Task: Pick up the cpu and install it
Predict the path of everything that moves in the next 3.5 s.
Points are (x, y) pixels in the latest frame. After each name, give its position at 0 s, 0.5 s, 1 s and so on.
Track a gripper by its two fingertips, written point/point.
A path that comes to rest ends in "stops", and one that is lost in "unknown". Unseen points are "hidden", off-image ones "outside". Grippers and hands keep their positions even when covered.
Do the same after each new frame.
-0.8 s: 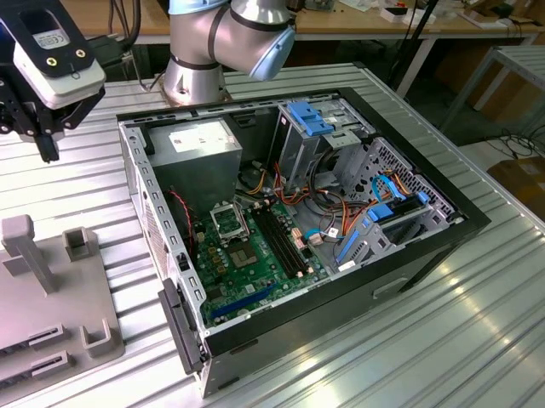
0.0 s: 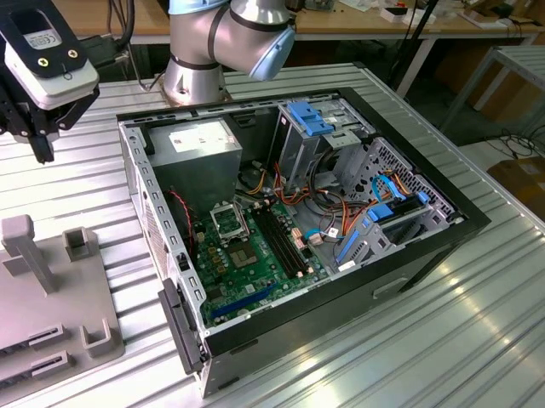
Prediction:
gripper: (47, 156)/(46, 156) (44, 156)/(44, 157) (42, 157)/(41, 157) (38, 157)/(38, 158) (35, 158)/(35, 158) (32, 158)/(31, 159) (29, 159)/(29, 159) (26, 159)/(26, 159)

